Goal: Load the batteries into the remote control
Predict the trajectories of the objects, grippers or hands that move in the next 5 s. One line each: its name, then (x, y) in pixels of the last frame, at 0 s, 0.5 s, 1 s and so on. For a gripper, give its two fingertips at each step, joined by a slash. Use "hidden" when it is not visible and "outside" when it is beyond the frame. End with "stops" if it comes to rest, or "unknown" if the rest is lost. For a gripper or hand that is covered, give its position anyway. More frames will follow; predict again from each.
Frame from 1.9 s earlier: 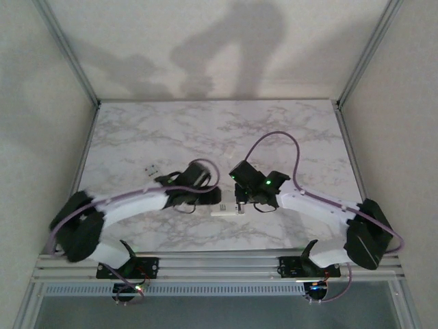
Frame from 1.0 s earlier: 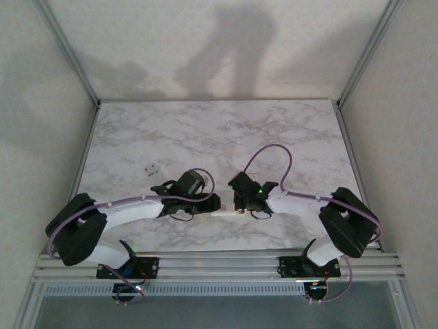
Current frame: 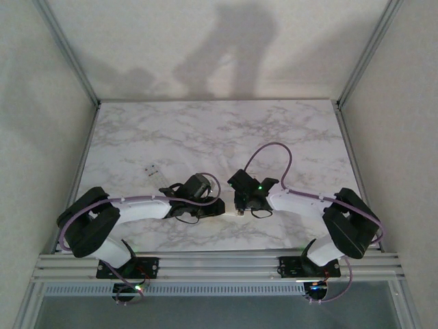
robot's left gripper: (214, 212)/(223, 210) (213, 211)/(223, 210) (213, 211)/(223, 210) (206, 204)/(219, 203) (209, 207)/(219, 206) (210, 208)/(219, 207) stops
robot's right gripper: (240, 203)/(247, 203) (244, 201)/(248, 201) (242, 202)/(245, 202) (247, 199)/(251, 200) (244, 203)/(247, 204) (242, 204)/(244, 205) (242, 206)/(244, 207) (244, 209)/(244, 209) (243, 210)/(245, 210) (242, 212)/(246, 213) (246, 215)/(252, 216)

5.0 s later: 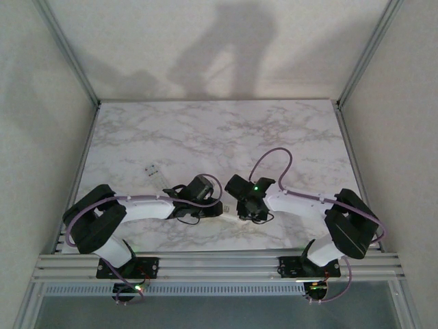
robot's left gripper: (212, 210)/(220, 209) (212, 211)/(220, 210) (213, 210)/(221, 209) (212, 210)/(222, 209) (206, 207)/(223, 205) (191, 189)/(213, 189) (178, 184)/(201, 185) (174, 183)/(198, 184) (172, 183)/(195, 183) (170, 188)/(192, 186) (170, 188)/(192, 187)
robot's right gripper: (246, 215)/(252, 216) (248, 209)/(249, 209) (246, 213)/(246, 213) (244, 206)/(244, 206) (243, 210)/(244, 210) (235, 158)/(249, 156) (224, 153)/(236, 142) (225, 156)/(233, 148) (236, 161)/(243, 153) (246, 205)/(250, 195) (242, 214)/(245, 204)

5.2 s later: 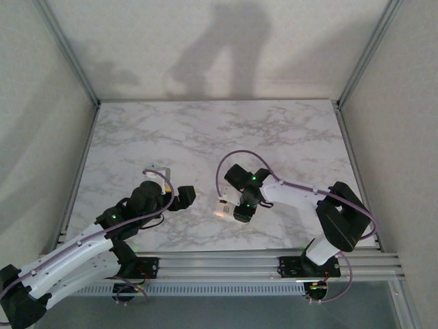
robot's left gripper: (170, 189)/(192, 187) (170, 189)/(192, 187) (170, 189)/(191, 187) (175, 190)/(195, 188) (198, 199)/(213, 198) (207, 205)/(220, 205) (211, 208)/(222, 209) stops
robot's right gripper: (241, 216)/(244, 206) (239, 218)/(243, 208) (237, 220)/(244, 206) (234, 205)/(246, 192) (247, 215)/(259, 218) (247, 215)/(255, 218) (246, 212)/(253, 215) (241, 206)/(253, 210) (237, 206)/(250, 207) (241, 208)/(250, 209) (240, 204)/(249, 204)

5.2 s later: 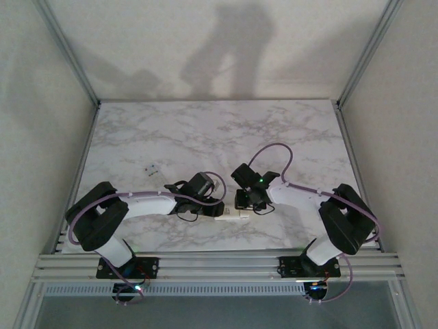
small white remote control: (232, 213) (232, 213) (232, 213) (233, 214) (234, 214) (234, 214) (234, 214) (234, 214) (226, 207) (210, 194) (208, 199)
white battery cover: (244, 214) (244, 214) (244, 214) (246, 213) (246, 212) hidden hidden hidden (246, 213) hidden (217, 212)
robot's left gripper: (211, 208)/(221, 209) (211, 208)/(221, 209) (211, 208)/(221, 210) (215, 213)/(222, 214) (216, 214)/(223, 215) (213, 210)/(222, 210) (192, 187)/(205, 186) (185, 194)/(199, 191) (185, 199)/(198, 196) (194, 192)/(201, 188) (203, 189)/(205, 188)
robot's right gripper: (240, 205)/(249, 206) (240, 207)/(251, 208) (239, 203)/(252, 205) (247, 209)/(256, 212) (246, 209)/(252, 211) (245, 210)/(253, 212) (236, 212)/(247, 196) (236, 221)/(237, 203) (232, 219)/(232, 210) (210, 201)/(214, 192) (207, 205)/(211, 197)

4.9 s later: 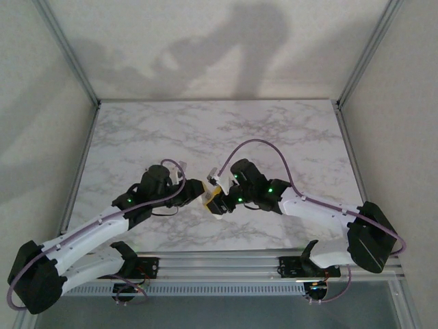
small white remote control: (210, 200) (202, 195) (198, 195) (200, 194) (203, 191) (207, 188) stops
long white remote control: (161, 184) (161, 184) (161, 184) (161, 184) hidden hidden (161, 184) (160, 184) (175, 144) (199, 106) (219, 96)
robot's left gripper: (202, 190)/(206, 187) (199, 182)/(202, 181) (194, 181)/(198, 181) (197, 179)/(200, 178) (198, 179)/(206, 178) (206, 154)/(222, 150) (149, 179)/(164, 170) (153, 187)/(163, 181) (172, 156)/(179, 150) (204, 103)/(203, 99) (220, 102)/(218, 98)
robot's right gripper: (207, 205)/(211, 197) (202, 200)/(216, 186) (226, 202)/(243, 190) (246, 208)/(263, 199) (253, 212)/(270, 204) (252, 209)/(274, 206) (241, 200)/(265, 203) (243, 201)/(268, 205) (229, 178)/(250, 186) (201, 129)/(213, 135) (204, 128)/(209, 130)

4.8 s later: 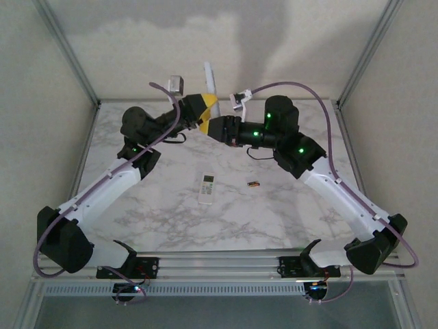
long white remote control: (213, 95) (229, 98) (222, 123) (217, 127) (213, 131) (215, 130) (215, 130) (215, 136) (221, 149) (222, 150) (224, 151)
robot's left gripper: (218, 103)/(216, 99) (217, 99)/(222, 92) (208, 116)/(216, 110) (213, 120)/(214, 120) (211, 122)/(213, 123) (212, 123)/(215, 124) (213, 123)/(216, 124) (212, 128)/(215, 129) (216, 139)/(219, 140) (220, 142)/(222, 143) (221, 144)/(224, 145)
robot's right gripper: (201, 129)/(206, 131) (218, 133)/(227, 132) (226, 152)/(238, 144) (219, 154)/(243, 144) (223, 141)/(237, 160) (222, 137)/(234, 156) (223, 136)/(235, 155) (222, 143)/(232, 161) (242, 182)/(255, 197) (224, 160)/(238, 181) (229, 153)/(240, 173)

